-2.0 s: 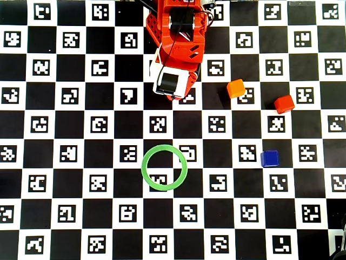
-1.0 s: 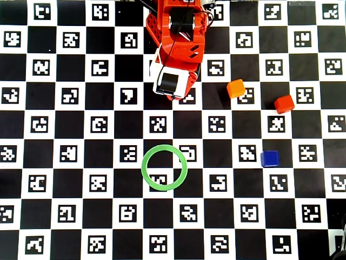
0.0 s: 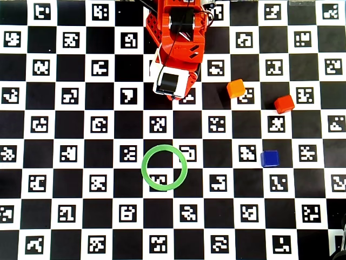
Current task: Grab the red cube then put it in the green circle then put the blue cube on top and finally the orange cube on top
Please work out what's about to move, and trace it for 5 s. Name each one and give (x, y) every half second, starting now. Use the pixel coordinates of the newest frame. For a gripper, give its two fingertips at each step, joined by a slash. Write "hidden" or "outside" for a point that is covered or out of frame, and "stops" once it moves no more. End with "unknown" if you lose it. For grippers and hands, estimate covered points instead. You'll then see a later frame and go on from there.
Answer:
red robot gripper: (176, 99)/(170, 99) (176, 99)/(170, 99) (176, 99)/(170, 99) (177, 99)/(171, 99) (178, 98)/(172, 97) (188, 99)/(182, 96) (233, 107)/(226, 93) (278, 114)/(270, 91) (296, 118)/(287, 91) (296, 119)/(287, 92) (297, 121)/(287, 93)

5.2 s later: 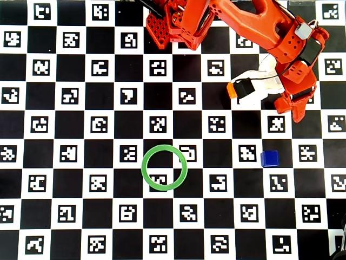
red cube: (284, 104) (284, 104) (284, 104) (284, 104) (281, 107) (279, 109) (268, 116) (233, 132) (190, 151) (162, 171) (161, 171)
red robot gripper: (297, 122)/(287, 94) (296, 124)/(286, 95) (295, 125)/(285, 96) (294, 125)/(284, 97) (290, 124)/(281, 100) (286, 122)/(279, 103) (274, 128)/(268, 111) (239, 145)/(235, 127) (194, 163)/(192, 145) (164, 184)/(165, 165) (161, 186)/(162, 166)

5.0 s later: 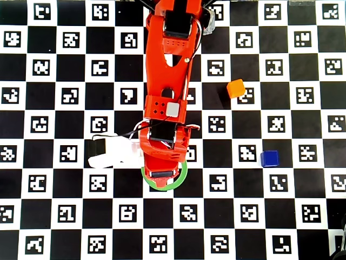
red cube: (161, 171) (163, 168) (166, 166) stops
red robot gripper: (161, 186)/(162, 166) (163, 183)/(164, 163) (167, 181)/(168, 161) (167, 181)/(168, 160) (167, 180)/(168, 159) (165, 184)/(167, 159) (164, 188)/(167, 158) (168, 184)/(172, 153) (180, 181)/(185, 149) (221, 185)/(223, 151) (262, 189)/(261, 153)

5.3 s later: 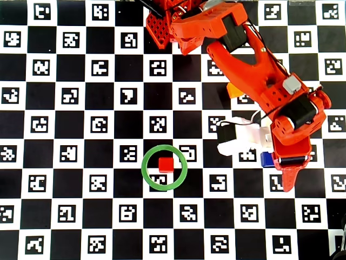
blue cube: (270, 159) (270, 159) (270, 159) (270, 159) (270, 159) (270, 158) (270, 157) (265, 154) (255, 154) hidden hidden
red robot gripper: (287, 191)/(283, 154) (279, 191)/(277, 154) (275, 184)/(273, 150) (274, 185)/(272, 151) (273, 184)/(272, 151) (272, 181)/(271, 151) (272, 170)/(271, 150) (268, 167)/(267, 147) (249, 168)/(247, 148) (204, 171)/(203, 151) (175, 173)/(176, 154)

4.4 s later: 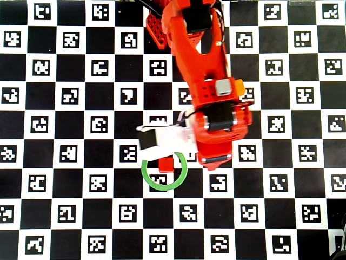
red robot gripper: (211, 170)/(210, 151) (177, 173)/(177, 154) (171, 175)/(172, 155) (165, 177)/(167, 157) (165, 178)/(167, 157) (166, 178)/(167, 157) (166, 179)/(168, 157) (165, 185)/(168, 156) (165, 190)/(169, 156) (180, 176)/(186, 138) (208, 155)/(211, 114)

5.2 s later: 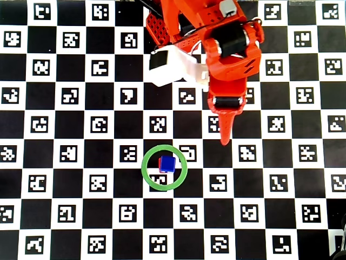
orange cube: hidden (236, 88) (236, 88) (236, 88) (236, 89) (236, 90) (237, 93) (237, 95) (233, 108) (226, 123) (202, 148)
red robot gripper: (225, 145)/(225, 103) (247, 120)/(245, 84) (245, 113)/(242, 80) (246, 111)/(241, 79) (245, 112)/(240, 81) (244, 113)/(238, 83) (242, 110)/(238, 86) (241, 107)/(237, 89) (237, 121)/(234, 102) (229, 136)/(228, 117) (203, 162)/(203, 142)

